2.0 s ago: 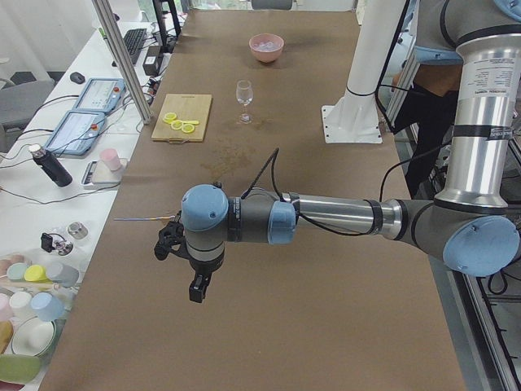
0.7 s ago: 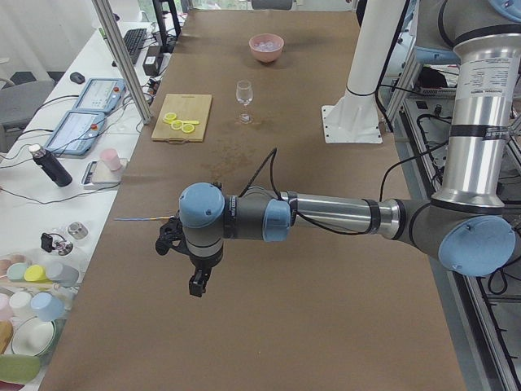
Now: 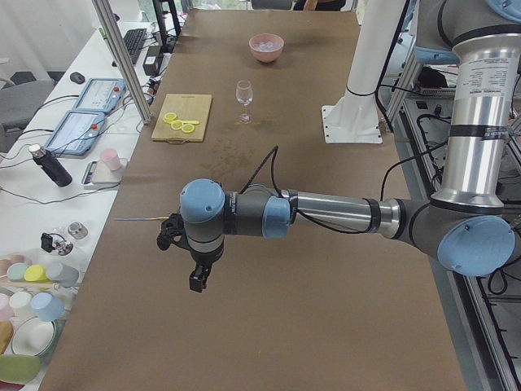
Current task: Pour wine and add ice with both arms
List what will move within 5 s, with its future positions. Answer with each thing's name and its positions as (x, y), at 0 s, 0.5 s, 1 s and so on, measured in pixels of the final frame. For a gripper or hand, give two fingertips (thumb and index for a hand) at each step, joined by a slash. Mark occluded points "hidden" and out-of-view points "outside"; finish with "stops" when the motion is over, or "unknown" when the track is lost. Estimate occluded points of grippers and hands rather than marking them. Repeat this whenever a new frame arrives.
robot's left gripper: (203, 285)/(216, 256) (203, 272)/(213, 242) (211, 218)/(215, 193) (220, 192)/(225, 170) (230, 185)/(230, 165) (239, 190)/(237, 171) (238, 198)/(234, 181) (233, 203)/(228, 187) (229, 206)/(225, 190) (220, 202)/(215, 186) (216, 203)/(211, 188)

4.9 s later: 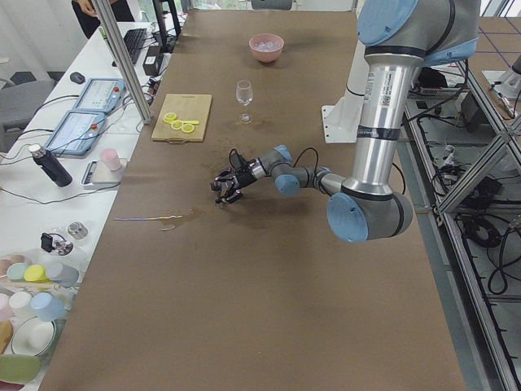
steel jigger: (218, 195) (217, 195) (217, 194) (216, 171) (222, 142) (238, 115) (254, 87) (257, 82) (258, 80) stops
hand on the left: (93, 11)/(95, 16) (56, 40)/(54, 47) (20, 70)/(13, 78) outside outside outside (74, 75)/(81, 73) (76, 74)/(84, 74) (79, 73)/(86, 76) stops
hand on the right: outside outside (90, 20)/(94, 21) outside outside outside outside outside outside (104, 27)/(109, 31) (116, 31)/(123, 33)
robot's left gripper: (216, 202)/(212, 186) (215, 206)/(211, 192) (212, 203)/(210, 197) (208, 183)/(207, 179) (210, 146)/(210, 143) (228, 109)/(229, 106) (249, 91)/(251, 89) (254, 88)/(256, 86) (254, 89)/(257, 87) (251, 86)/(254, 85) (249, 88)/(252, 87)

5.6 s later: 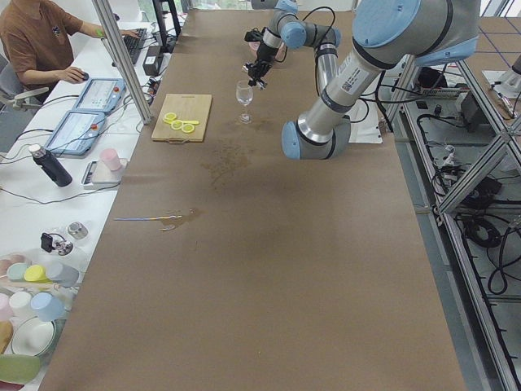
steel jigger: (255, 76) (255, 75) (255, 75) (252, 76) (246, 74) (239, 73) (228, 102) (217, 131) (217, 152) (229, 166) (237, 174)
hand on the right: (130, 35)/(139, 36) (130, 35)/(139, 36) (127, 35)/(134, 35) (122, 34)/(127, 35) (123, 35)/(127, 36) (123, 35)/(128, 37) (123, 35)/(129, 37) (124, 35)/(130, 37) (126, 33)/(132, 34) (129, 29)/(137, 29) (131, 28)/(139, 27)
robot's left gripper: (251, 87)/(253, 86) (252, 85)/(255, 85) (252, 89)/(255, 89) (250, 86)/(253, 86) (247, 84)/(249, 83) (234, 83)/(236, 81) (219, 103)/(220, 100) (209, 138)/(209, 134) (208, 164)/(208, 160) (223, 175)/(222, 171) (231, 181)/(231, 177)

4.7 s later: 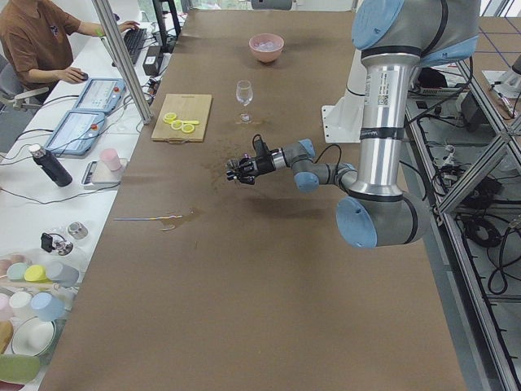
steel jigger: (234, 173) (240, 175) (242, 178) stops
robot's left gripper: (228, 179)/(227, 175) (232, 181)/(232, 177) (233, 183)/(232, 179) (233, 185)/(233, 181) (234, 187)/(233, 179) (236, 189)/(234, 175) (243, 188)/(241, 171) (252, 188)/(251, 170) (260, 179)/(259, 161) (262, 158)/(263, 140) (253, 151)/(256, 134)

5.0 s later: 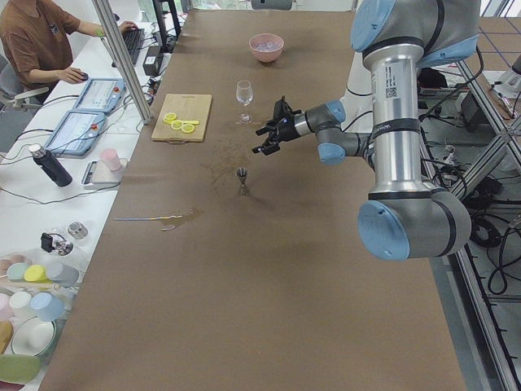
hand on the right: (130, 28)/(138, 28) (130, 28)/(138, 28) (130, 28)/(138, 28) (130, 28)/(139, 27) (130, 28)/(139, 26) (123, 28)/(131, 28) (108, 28)/(115, 32) (94, 28)/(99, 36) (92, 24)/(98, 31) (91, 20)/(97, 26) (89, 16)/(95, 21)
robot's left gripper: (253, 151)/(256, 135) (235, 162)/(241, 146) (221, 169)/(229, 153) (216, 172)/(223, 154) (215, 179)/(222, 161) stops
robot's right gripper: (263, 4)/outside (263, 13)/(257, 8) (264, 23)/(259, 17) (268, 34)/(262, 27) (271, 40)/(263, 33) (272, 43)/(264, 38) (273, 47)/(266, 42) (273, 48)/(266, 43) (272, 48)/(266, 43) stops

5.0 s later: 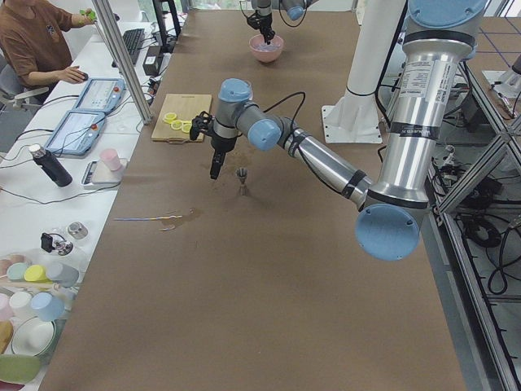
clear ice cube: (268, 45) (261, 34) (253, 23) (242, 24) (242, 46) (242, 62) (242, 71) (242, 82) (244, 94) (244, 99) (244, 99)
hand on the right: (89, 16)/(95, 21) (78, 9)/(85, 11) (71, 3)/(77, 2) (117, 13)/(125, 19) (124, 15)/(131, 20) (123, 14)/(129, 20) (118, 12)/(123, 18) (116, 12)/(120, 18) (120, 19)/(125, 23) (123, 23)/(129, 25) (125, 27)/(131, 27)
robot's left gripper: (214, 178)/(220, 160) (214, 179)/(220, 161) (214, 180)/(219, 162) (212, 183)/(218, 165) (208, 188)/(215, 171) (208, 191)/(214, 174) (207, 194)/(214, 176) (207, 194)/(213, 176) (207, 194)/(213, 176) (197, 202)/(207, 184) (182, 230)/(195, 210)
robot's right gripper: (269, 46)/(267, 44) (265, 37)/(263, 35) (254, 23)/(253, 22) (242, 24)/(242, 23) (242, 47)/(242, 46) (242, 64)/(242, 63) (240, 75)/(240, 74) (241, 79)/(242, 78) (242, 78)/(243, 74) (245, 60)/(245, 55) (244, 35)/(242, 29)

